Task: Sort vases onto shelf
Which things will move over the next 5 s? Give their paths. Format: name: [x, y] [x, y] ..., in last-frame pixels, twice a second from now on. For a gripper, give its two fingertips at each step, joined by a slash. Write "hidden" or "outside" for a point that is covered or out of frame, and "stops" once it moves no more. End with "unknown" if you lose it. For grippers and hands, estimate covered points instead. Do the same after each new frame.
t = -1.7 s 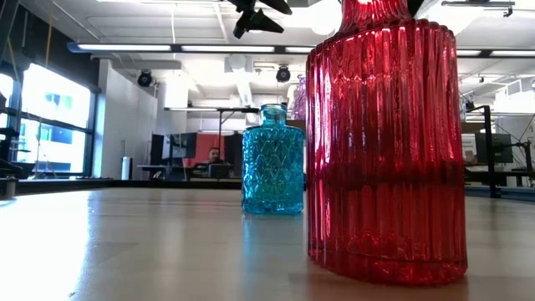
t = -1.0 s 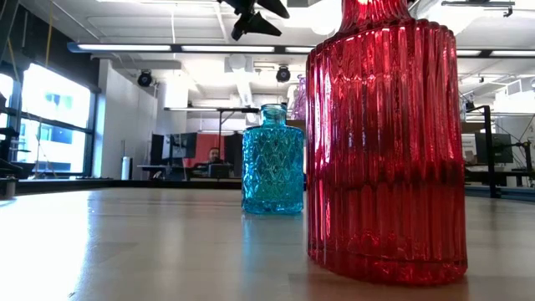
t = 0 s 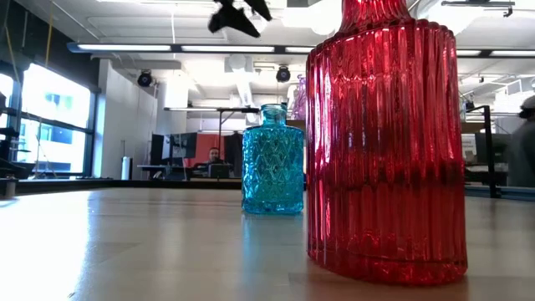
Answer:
blue glass vase: [273, 163] [273, 163] [273, 163] [273, 163] [273, 163] [273, 163] [273, 163] [274, 163] [278, 163] [280, 163] [285, 142]
robot's left gripper: [260, 36]/[269, 21] [223, 6]/outside outside outside outside outside outside stops
robot's right gripper: [340, 39]/[343, 48] [325, 16]/[330, 28] [292, 27]/[299, 41] [278, 50]/[288, 64] [275, 75]/[287, 87] [274, 100]/[288, 111] [275, 118]/[289, 127] [272, 124]/[286, 133] [275, 135]/[280, 137] [280, 134]/[280, 134] [286, 122]/[286, 122]

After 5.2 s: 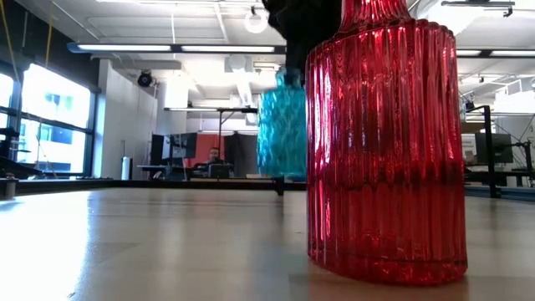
blue glass vase: [288, 128] [299, 83] [311, 39] [322, 8] [336, 0] [346, 0] [351, 0] hidden [413, 24] [435, 51] [428, 60]
robot's right gripper: [286, 104]/[286, 104] [291, 61]/[291, 61] [306, 26]/[306, 26] [325, 1]/[325, 1] outside outside outside outside [435, 1]/[435, 1] [444, 33]/[444, 33] [431, 50]/[431, 50]

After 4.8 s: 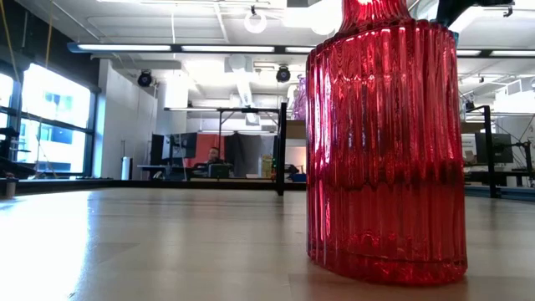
robot's right gripper: [436, 43]/[436, 43] [423, 57]/[423, 57] [421, 61]/[421, 61] [409, 76]/[409, 76] [412, 80]/[412, 80] [409, 87]/[409, 87] [414, 87]/[414, 87] stops

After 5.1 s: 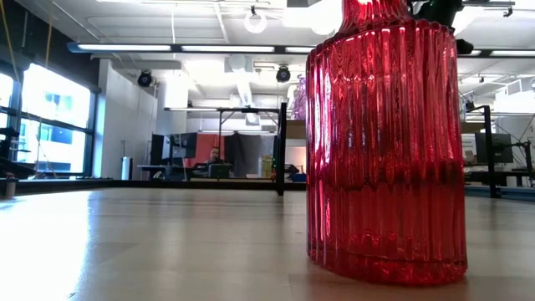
robot's right gripper: [411, 90]/[415, 91] [406, 92]/[410, 93] [405, 88]/[413, 91] [397, 79]/[405, 82] [387, 91]/[395, 93] [385, 95]/[393, 97] [379, 96]/[387, 99] [377, 94]/[384, 97] [370, 76]/[377, 79] [361, 85]/[368, 88] [364, 88]/[371, 91]

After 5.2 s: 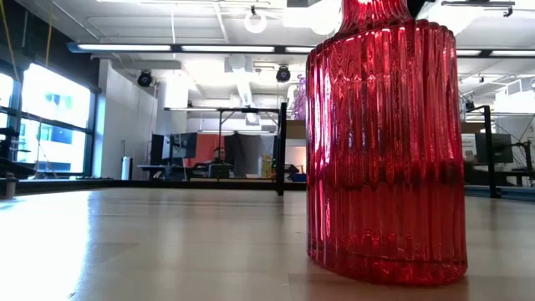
robot's right gripper: [366, 89]/[373, 92] [369, 91]/[376, 93] [371, 92]/[378, 94] [372, 92]/[380, 95] [375, 93]/[382, 95] [375, 93]/[382, 95] [374, 88]/[381, 90] [361, 80]/[368, 84] [352, 87]/[359, 91] [356, 92]/[363, 95] [359, 94]/[366, 96]

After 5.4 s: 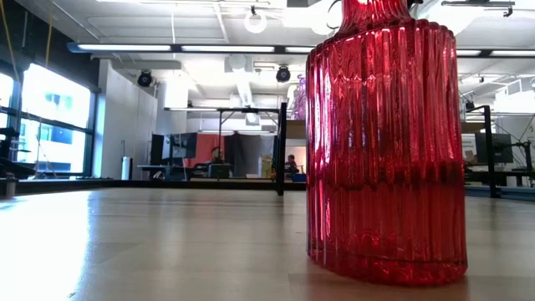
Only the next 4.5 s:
robot's right gripper: [356, 91]/[363, 94] [359, 78]/[366, 82] [361, 60]/[367, 65] [385, 47]/[391, 54] [404, 61]/[411, 65] [417, 92]/[424, 96] [415, 103]/[422, 106] [409, 104]/[416, 106] [408, 103]/[415, 106] [402, 75]/[409, 82]

